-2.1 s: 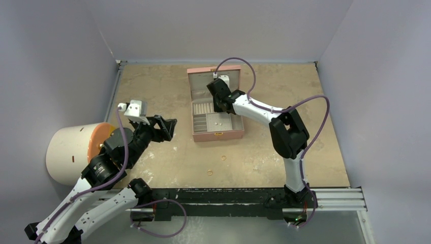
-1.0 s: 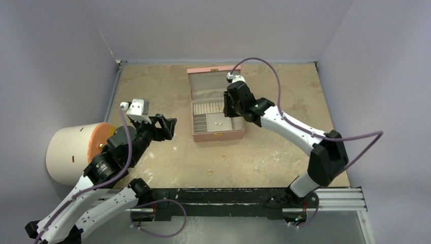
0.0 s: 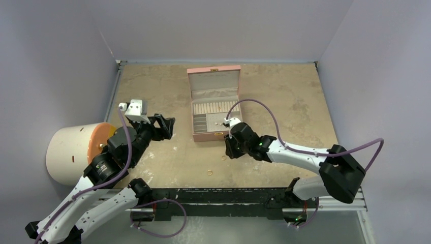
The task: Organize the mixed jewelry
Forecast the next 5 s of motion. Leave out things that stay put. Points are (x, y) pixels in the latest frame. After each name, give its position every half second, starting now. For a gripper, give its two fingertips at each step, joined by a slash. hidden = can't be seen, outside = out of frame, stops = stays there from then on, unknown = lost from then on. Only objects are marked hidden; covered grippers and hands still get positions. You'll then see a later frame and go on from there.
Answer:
small gold ring: (224, 158) (224, 158) (224, 158) (224, 158) (224, 158) hidden hidden (217, 142) (212, 137) (208, 138) (208, 139)
robot's left gripper: (156, 116)/(173, 118) (156, 116)/(173, 118) (156, 116)/(173, 118) (156, 116)/(173, 118) (156, 116)/(173, 118) (163, 120)/(178, 122) (181, 133)/(192, 133) (197, 140)/(204, 138) (204, 141)/(207, 138) stops
robot's right gripper: (226, 153)/(229, 151) (223, 155)/(226, 154) (224, 156)/(225, 155) (225, 155)/(226, 154) (224, 156)/(224, 156) (227, 158)/(227, 158) (225, 151)/(225, 151) (218, 140)/(218, 140) (213, 135)/(213, 135) (211, 135)/(211, 135) (209, 136)/(209, 136)

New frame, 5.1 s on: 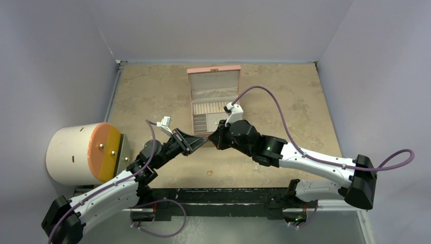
small gold ring: (207, 139) (208, 140) (211, 143) (213, 147) (213, 150) (213, 151) (213, 151) (214, 140) (217, 118) hidden hidden
robot's left gripper: (206, 138)/(206, 138) (207, 139)/(207, 139) (210, 141)/(210, 141) (212, 148)/(212, 148) (212, 150)/(212, 151) (213, 150)/(213, 150) (213, 149)/(213, 150) (202, 137)/(208, 144) (177, 122)/(190, 129) (161, 121)/(177, 124) (159, 122)/(175, 125)
robot's right gripper: (209, 137)/(209, 137) (209, 137)/(211, 137) (219, 137)/(224, 134) (217, 148)/(218, 144) (214, 149)/(214, 146) (214, 149)/(214, 147) (215, 148)/(215, 148) (216, 140)/(216, 140) (218, 114)/(218, 114) (216, 111)/(216, 111) (213, 107)/(213, 107)

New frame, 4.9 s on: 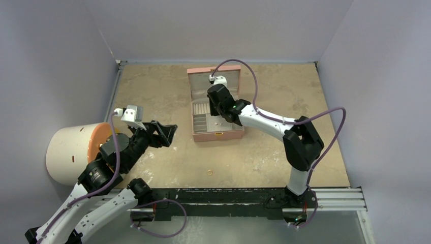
robot's right gripper: (213, 107)/(213, 107) (215, 107)/(215, 107) (215, 107)/(215, 107) (214, 107)/(214, 107) (215, 106)/(219, 106) (214, 131)/(218, 129) (214, 157)/(217, 155) (212, 168)/(215, 167) (211, 171)/(214, 169) stops

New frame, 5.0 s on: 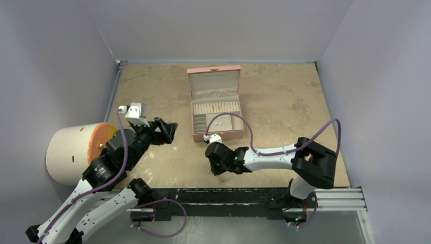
small gold ring: (211, 172) hidden hidden hidden (212, 144) (212, 144) (213, 144) (214, 148) (213, 151) stops
robot's left gripper: (159, 121)/(176, 123) (180, 131)/(194, 134) (201, 143)/(208, 143) (209, 143)/(212, 143) (211, 143)/(212, 143) (212, 144)/(212, 144) (212, 143)/(212, 143) (212, 148)/(212, 148) (210, 152)/(210, 152) stops
robot's right gripper: (212, 169)/(212, 169) (214, 154)/(214, 154) (218, 145)/(218, 145) (216, 143)/(216, 143) (214, 143)/(214, 143) (214, 142)/(214, 142) (216, 146)/(218, 145) (218, 144)/(222, 141) (211, 153)/(213, 147) (212, 155)/(212, 151) (212, 154)/(212, 151)

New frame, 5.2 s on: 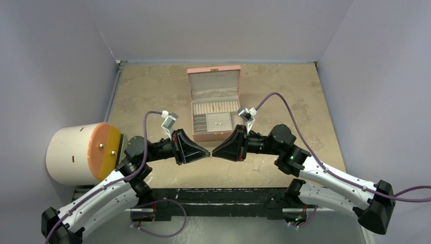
small gold ring: (211, 154) (211, 154) (211, 154) (211, 154) (211, 154) (213, 143) hidden hidden hidden hidden hidden
robot's left gripper: (209, 152)/(209, 153) (209, 152)/(209, 153) (210, 152)/(210, 152) (210, 152)/(210, 152) (210, 152)/(210, 152) (202, 140)/(206, 146) (182, 128)/(191, 133) (172, 127)/(183, 130) stops
robot's right gripper: (212, 153)/(212, 152) (212, 153)/(212, 151) (212, 154)/(213, 152) (212, 153)/(213, 152) (213, 153)/(213, 152) (215, 146)/(215, 145) (222, 120)/(222, 120) (227, 109)/(228, 108) stops

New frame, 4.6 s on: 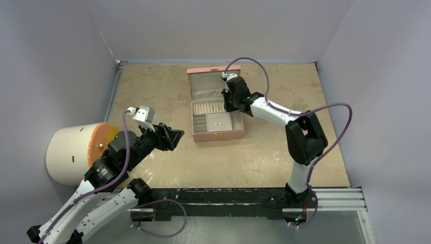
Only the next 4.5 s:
robot's left gripper: (171, 127)/(183, 131) (171, 127)/(183, 131) (172, 127)/(184, 131) (172, 127)/(184, 131) (171, 127)/(183, 130) (166, 126)/(179, 129) (162, 125)/(175, 127) stops
robot's right gripper: (226, 107)/(227, 106) (225, 107)/(226, 107) (223, 107)/(227, 106) (223, 101)/(228, 100) (234, 105)/(238, 104) (257, 101)/(259, 101) (259, 84)/(259, 84) (246, 71)/(246, 71) (237, 71)/(237, 71) (232, 77)/(232, 77)

